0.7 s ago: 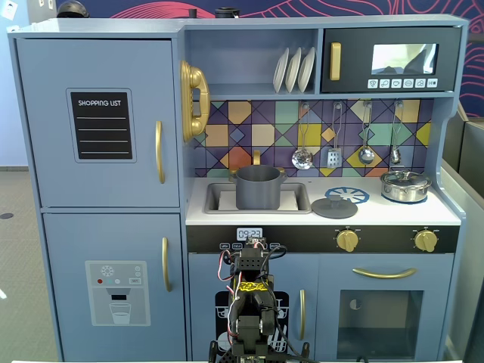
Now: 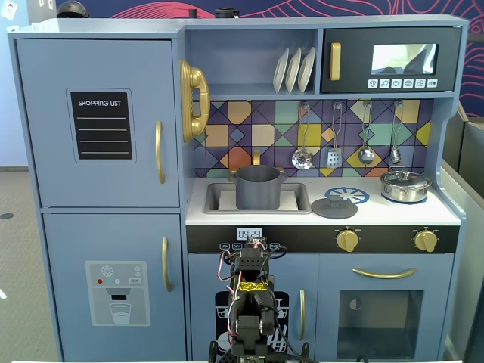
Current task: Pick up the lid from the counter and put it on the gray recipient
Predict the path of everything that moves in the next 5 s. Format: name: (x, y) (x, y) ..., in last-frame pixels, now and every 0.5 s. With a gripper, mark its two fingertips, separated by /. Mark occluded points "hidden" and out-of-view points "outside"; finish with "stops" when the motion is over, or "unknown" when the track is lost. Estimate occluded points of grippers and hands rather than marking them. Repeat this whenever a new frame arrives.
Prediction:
gray pot lid: (334, 207) (334, 207) (334, 207) (334, 207) (334, 207) (335, 207) (337, 208) (338, 204) (321, 179) (267, 158) (259, 161)
black robot gripper: (254, 256)/(259, 256) (268, 233)/(273, 233) (285, 217)/(295, 218) (303, 207)/(320, 209) (316, 204)/(333, 205) (328, 201)/(345, 202) (332, 200)/(347, 201) (333, 196)/(342, 196) (315, 173)/(324, 173) (262, 153)/(271, 153) (254, 155)/(263, 155)

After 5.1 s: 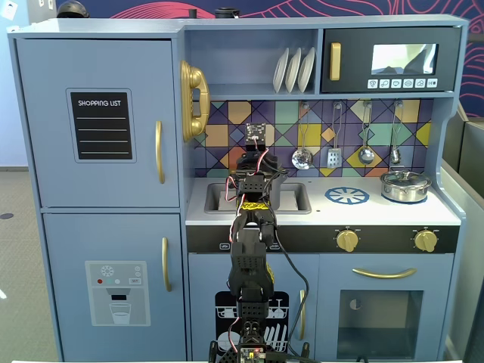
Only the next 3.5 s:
black robot gripper: (254, 157)/(263, 157) (255, 162)/(264, 162) (253, 165)/(264, 165) (253, 165)/(271, 166) (247, 168)/(267, 169) (251, 222)/(261, 222) (253, 253)/(258, 253) (254, 256)/(259, 256)

